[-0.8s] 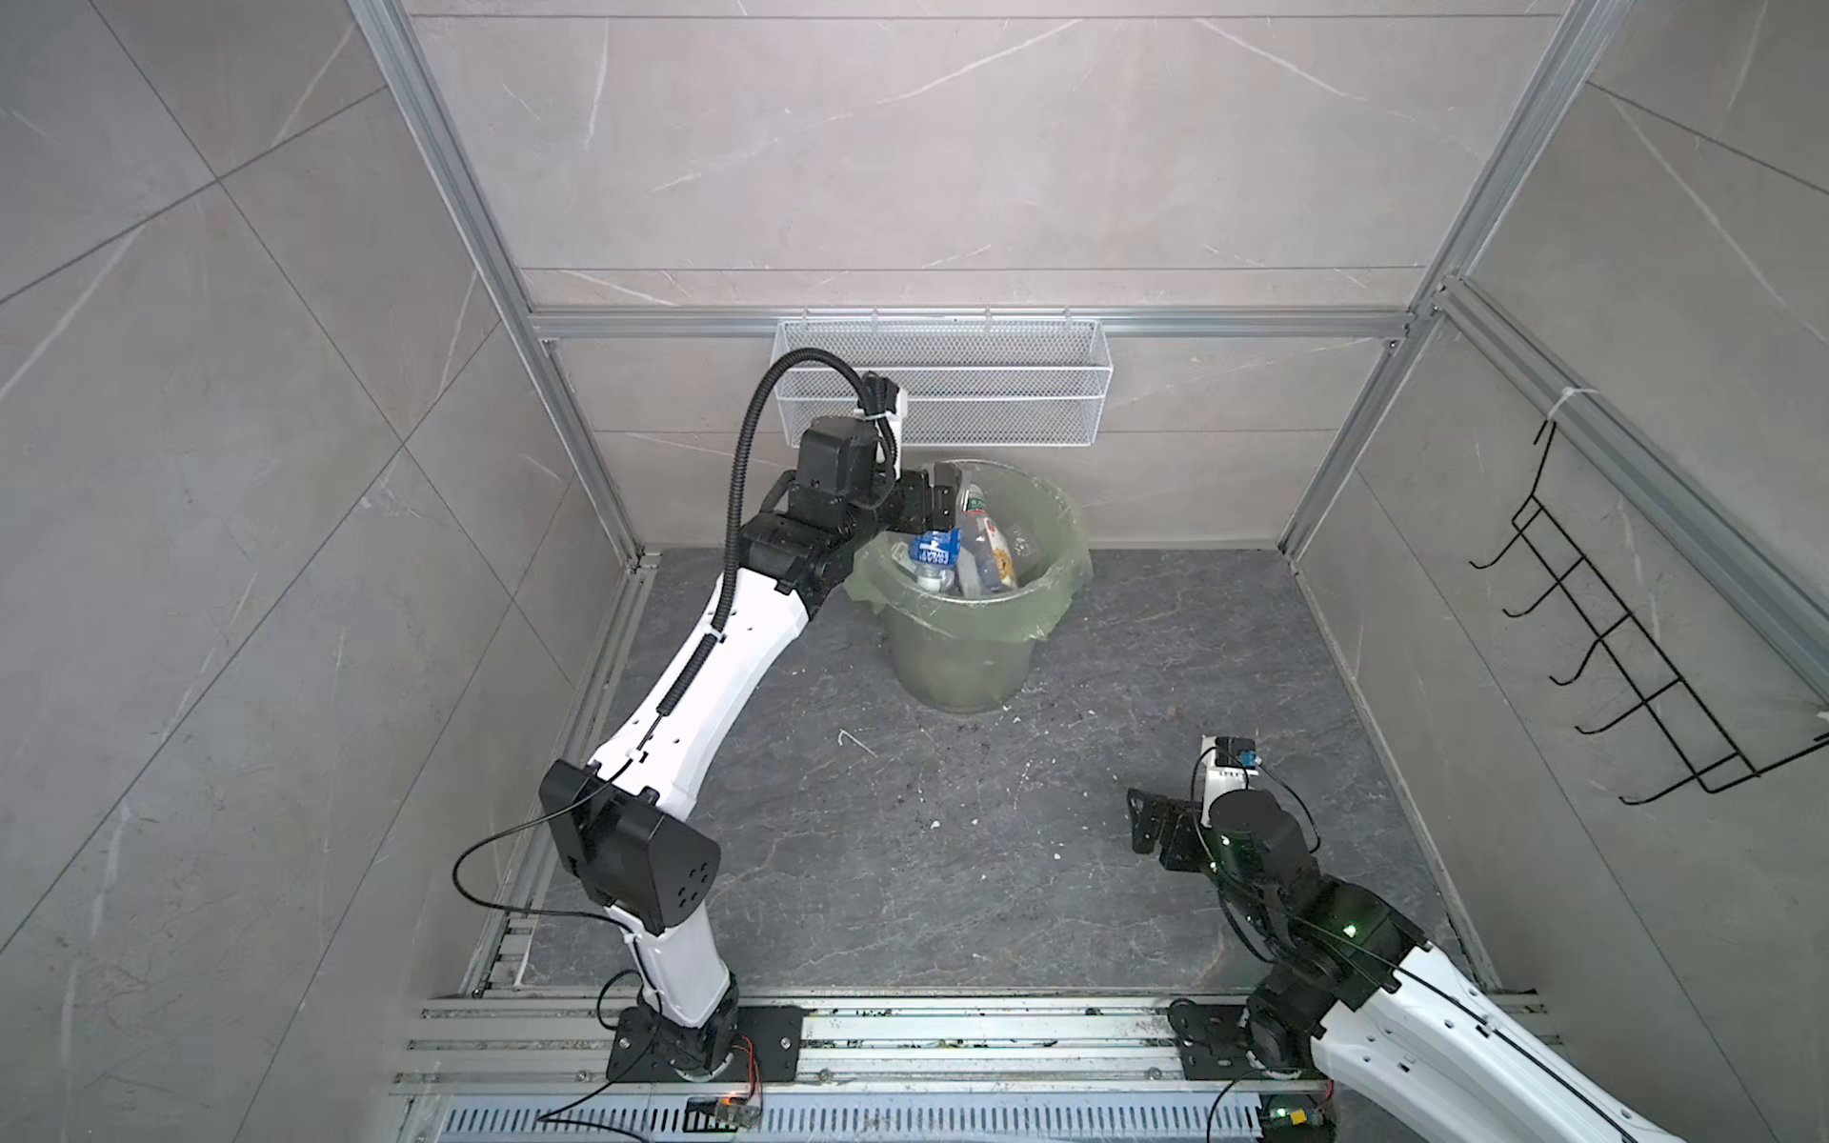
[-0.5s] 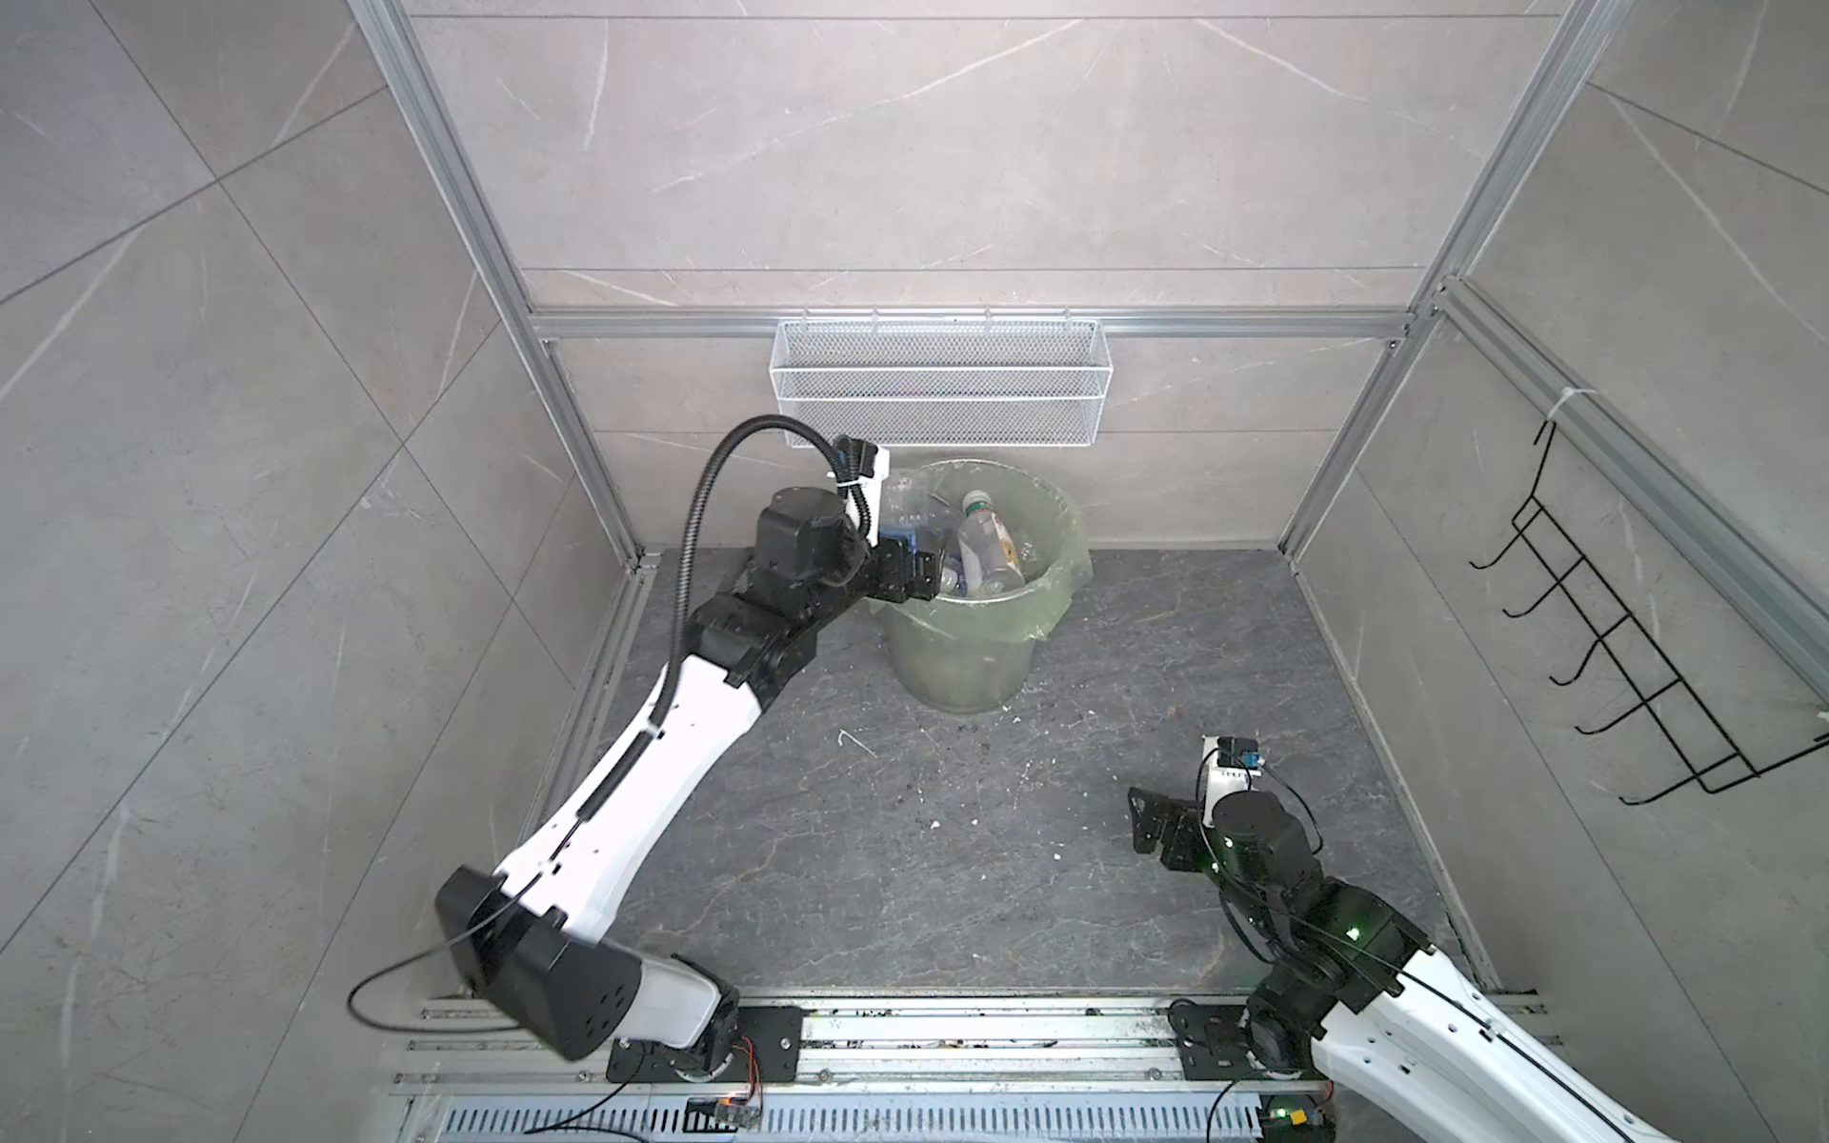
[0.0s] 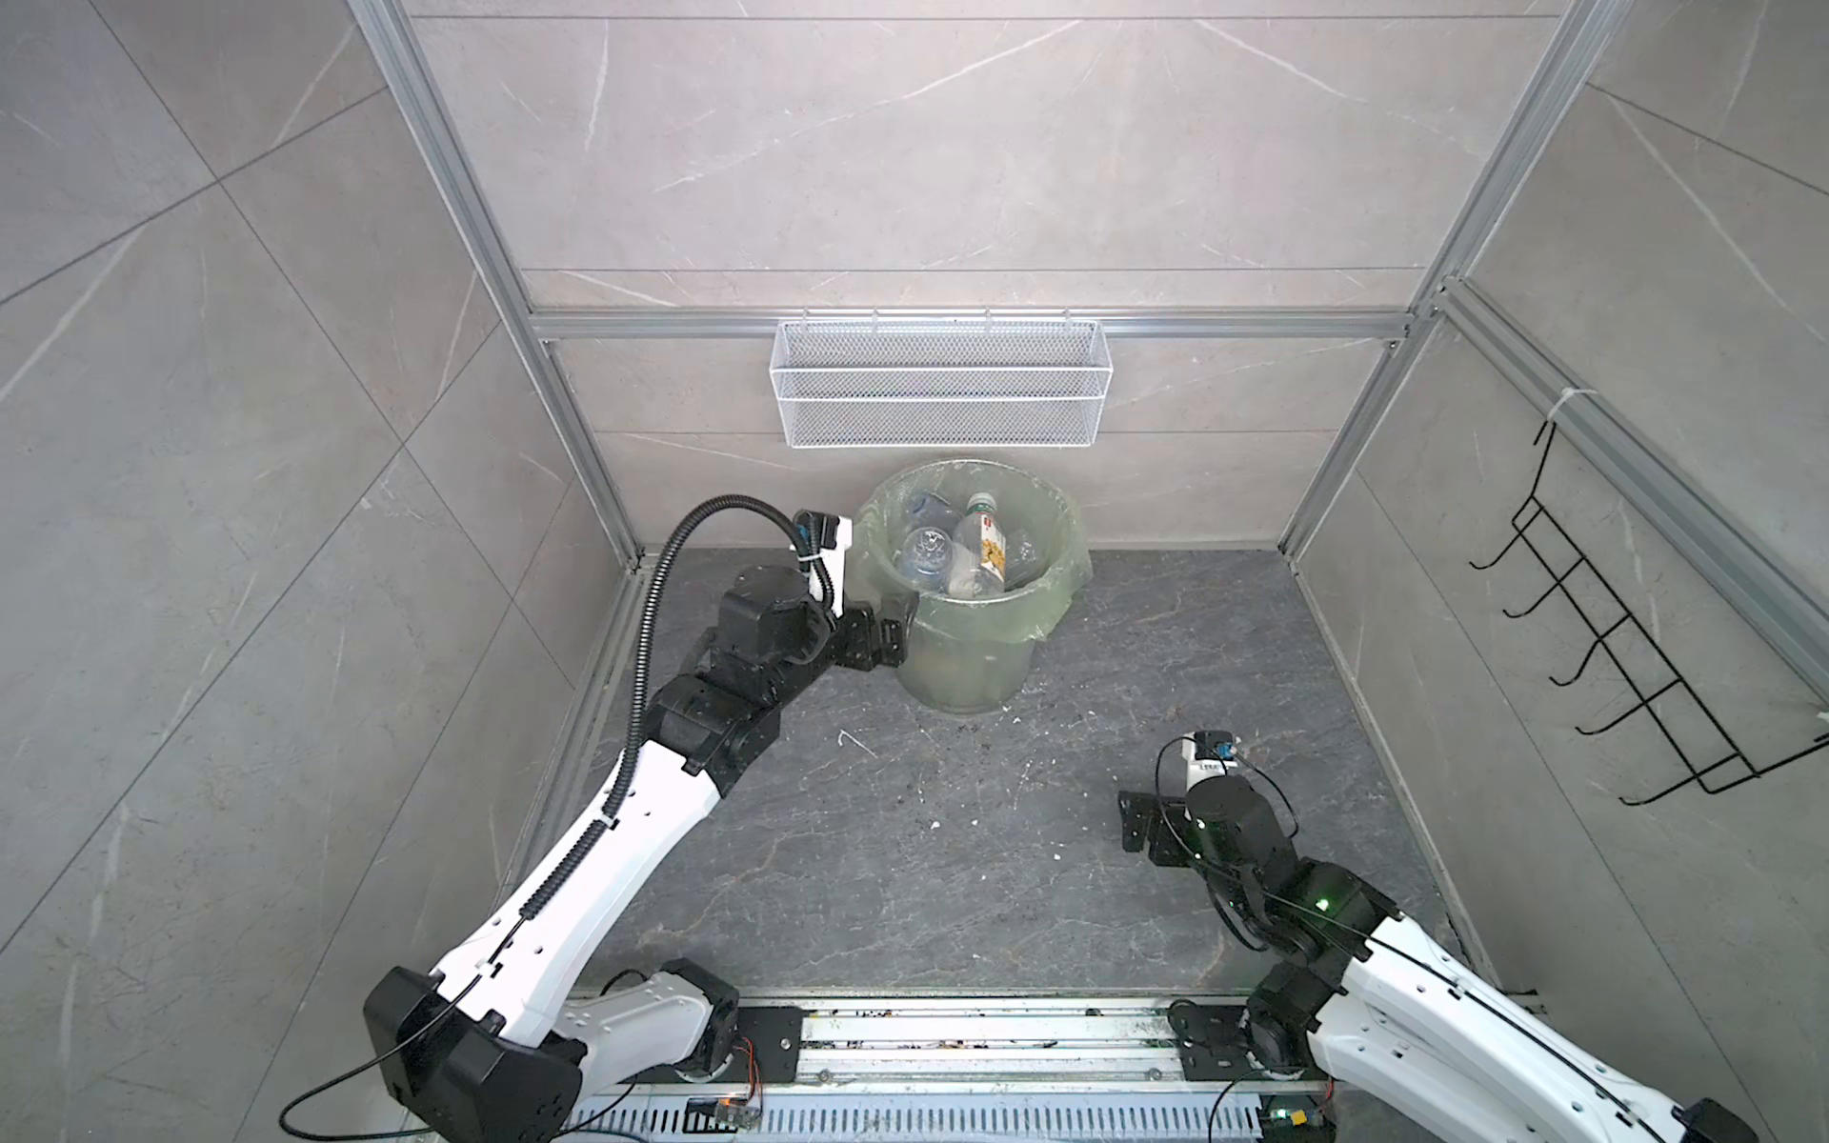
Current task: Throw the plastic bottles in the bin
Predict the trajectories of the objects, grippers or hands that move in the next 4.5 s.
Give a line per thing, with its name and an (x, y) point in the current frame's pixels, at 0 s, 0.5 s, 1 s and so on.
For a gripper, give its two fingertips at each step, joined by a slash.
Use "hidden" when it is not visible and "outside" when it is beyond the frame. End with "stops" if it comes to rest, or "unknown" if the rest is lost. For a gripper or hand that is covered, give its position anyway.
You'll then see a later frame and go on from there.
left gripper: (903, 626)/(900, 660) (844, 679)/(847, 714) (811, 732)/(816, 774) (784, 733)/(787, 774) stops
right gripper: (1120, 797)/(1126, 846) (1102, 717)/(1102, 760) (1109, 692)/(1112, 738) (1108, 696)/(1111, 741) (1108, 702)/(1111, 748) (1123, 694)/(1126, 742) stops

